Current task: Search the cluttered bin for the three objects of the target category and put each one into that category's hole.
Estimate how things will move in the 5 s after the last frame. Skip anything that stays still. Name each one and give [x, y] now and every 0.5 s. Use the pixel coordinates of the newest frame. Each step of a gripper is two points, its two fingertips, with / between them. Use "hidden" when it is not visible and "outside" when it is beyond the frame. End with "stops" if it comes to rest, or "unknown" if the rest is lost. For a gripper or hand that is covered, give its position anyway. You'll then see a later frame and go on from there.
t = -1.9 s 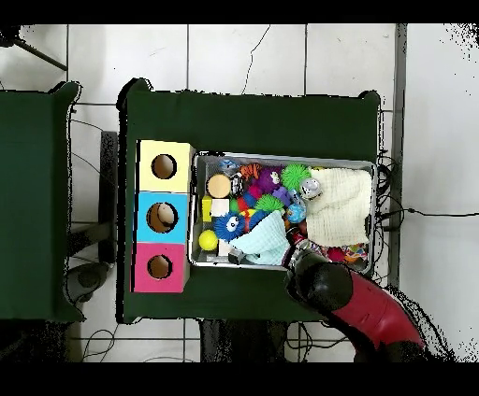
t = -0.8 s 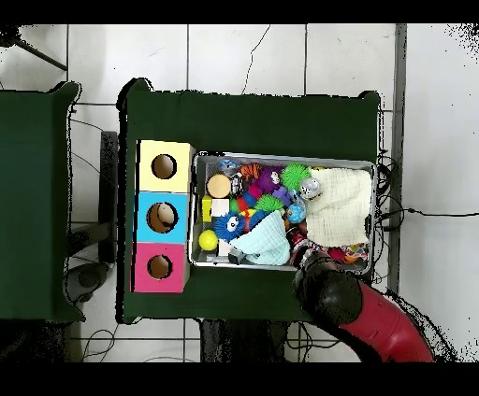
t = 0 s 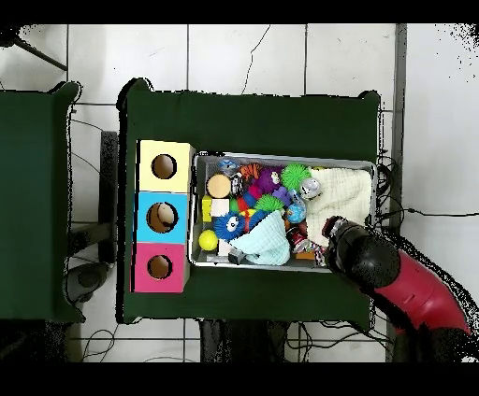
gripper: [342, 219]/[356, 227] [346, 214]/[361, 222] [337, 208]/[351, 215] [322, 199]/[336, 206] [315, 194]/[329, 201] [307, 193]/[321, 200] [304, 191]/[317, 198] [304, 185]/[318, 192] [298, 179]/[311, 186] stops

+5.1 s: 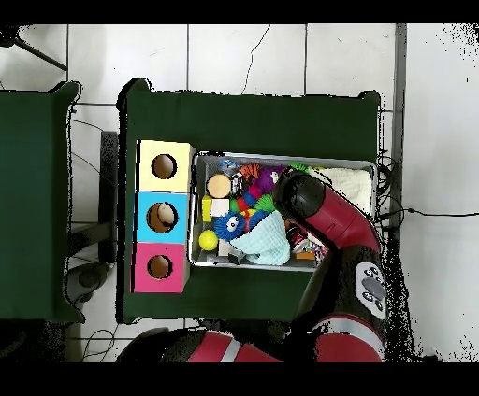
gripper: [298, 175]/[311, 183] [308, 173]/[321, 180] [315, 169]/[329, 178] [315, 174]/[328, 183] [311, 172]/[324, 180] [287, 158]/[300, 166] [277, 156]/[290, 165] [294, 166]/[306, 176] [300, 177]/[311, 187] [285, 176]/[297, 185] [281, 179]/[293, 187]

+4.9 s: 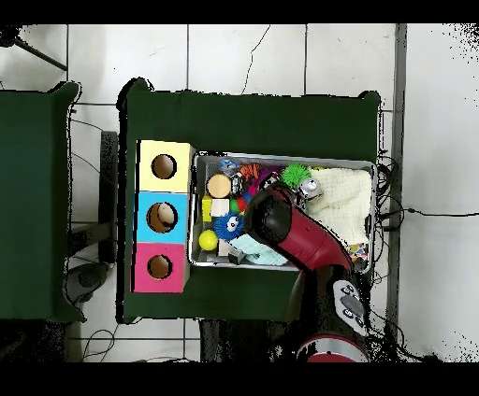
gripper: [281, 177]/[294, 186] [281, 182]/[293, 189] [280, 192]/[292, 199] [281, 200]/[294, 207] [288, 213]/[300, 219] [283, 219]/[295, 225] [284, 217]/[296, 223] [288, 216]/[301, 222] [300, 212]/[312, 218] [295, 211]/[307, 218] [289, 210]/[301, 216]

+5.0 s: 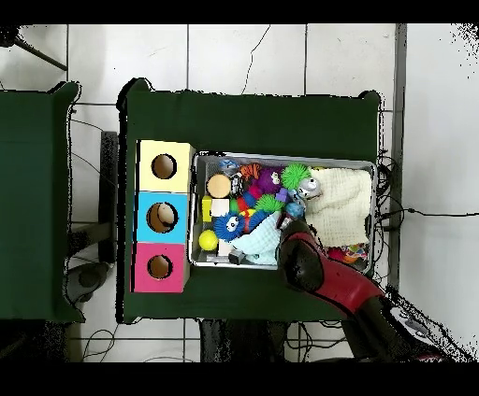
gripper: [289, 210]/[301, 216] [289, 210]/[302, 216] [291, 211]/[303, 216] [291, 211]/[304, 217] [292, 211]/[304, 217] [291, 211]/[303, 217] [291, 211]/[304, 217] [299, 209]/[311, 215] [301, 208]/[312, 215] [299, 208]/[310, 214] [289, 201]/[302, 207]

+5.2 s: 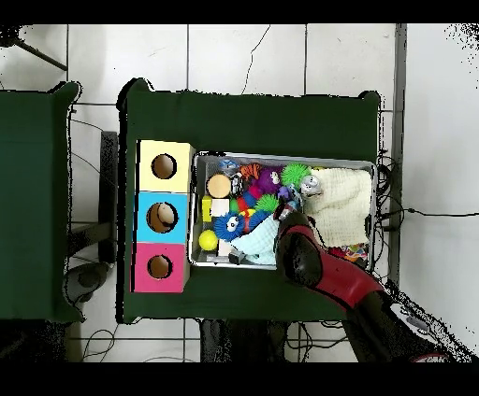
gripper: [288, 198]/[300, 204] [288, 198]/[300, 204] [289, 198]/[302, 204] [289, 198]/[302, 204] [290, 198]/[302, 204] [289, 197]/[301, 203] [290, 201]/[302, 208] [288, 210]/[300, 217] [292, 212]/[305, 219] [300, 221]/[311, 228] [297, 220]/[308, 228]

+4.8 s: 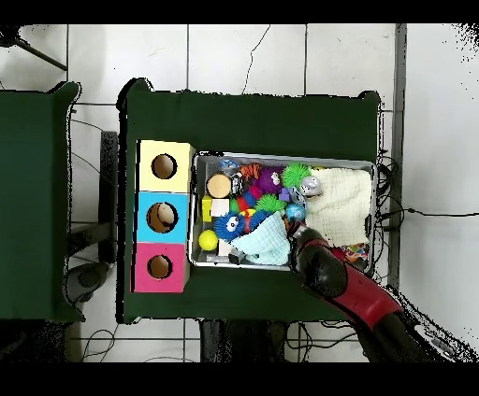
gripper: [298, 221]/[309, 228] [297, 220]/[308, 228] [294, 222]/[306, 227] [290, 230]/[304, 234] [288, 225]/[302, 226] [291, 220]/[305, 219] [283, 215]/[298, 211] [273, 196]/[288, 191] [272, 184]/[286, 176] [268, 175]/[282, 168] [268, 174]/[281, 167]

